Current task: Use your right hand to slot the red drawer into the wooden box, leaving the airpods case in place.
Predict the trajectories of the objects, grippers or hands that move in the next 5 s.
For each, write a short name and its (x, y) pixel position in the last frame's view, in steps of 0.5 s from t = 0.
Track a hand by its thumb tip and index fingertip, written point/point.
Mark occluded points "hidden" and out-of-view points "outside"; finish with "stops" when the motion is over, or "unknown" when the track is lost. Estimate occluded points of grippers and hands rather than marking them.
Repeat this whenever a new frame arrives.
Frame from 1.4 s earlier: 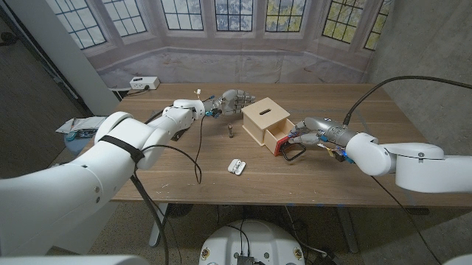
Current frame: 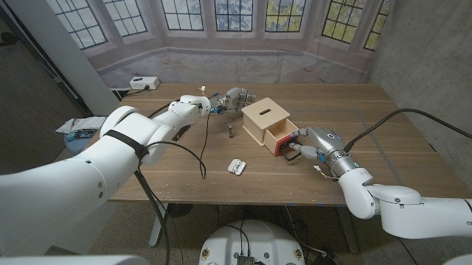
red-fronted drawer with black handle: (278, 133) (278, 133) (278, 133) (278, 133) (278, 133) (277, 133) (275, 131) (273, 130) (271, 128) stops
right robot hand: (290, 145)/(291, 135) (289, 145)/(290, 136) (288, 146)/(289, 137) (288, 146)/(289, 138) (288, 148)/(290, 139) (287, 147)/(289, 139) (283, 144)/(285, 137) (280, 142)/(282, 136) (278, 140)/(280, 134) (276, 138)/(279, 132) (276, 137)/(279, 130)

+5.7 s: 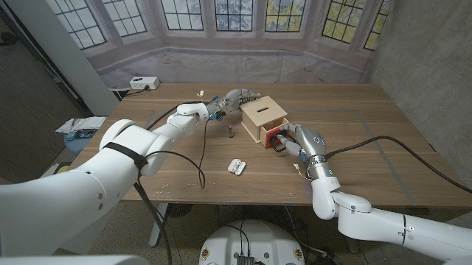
left robot hand: (249, 91)/(260, 94) (249, 91)/(261, 95) (248, 91)/(261, 95) (247, 91)/(260, 94) (247, 92)/(260, 95) (246, 92)/(260, 95) (246, 92)/(259, 94) (245, 92)/(259, 94) (244, 93)/(258, 95) (242, 93)/(256, 95) (238, 93)/(252, 94)
right robot hand: (277, 136)/(280, 130) (279, 141)/(280, 134) (278, 143)/(280, 136) (274, 140)/(276, 133) (271, 138)/(273, 130) (268, 136)/(270, 129) (265, 134)/(267, 127) (266, 134)/(268, 127) (268, 135)/(270, 128) stops

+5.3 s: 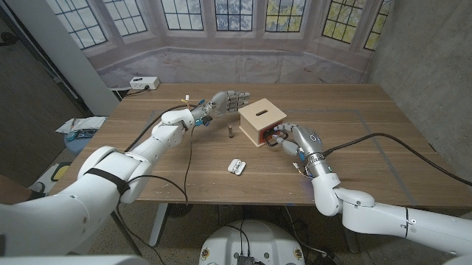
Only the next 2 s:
left robot hand: (235, 93)/(249, 94) (229, 92)/(243, 92) (225, 92)/(239, 91) (222, 92)/(237, 91) (221, 92)/(235, 91)
right robot hand: (273, 136)/(274, 129) (273, 131)/(274, 124) (273, 125)/(275, 117) (276, 115)/(278, 108) (278, 109)/(280, 102)

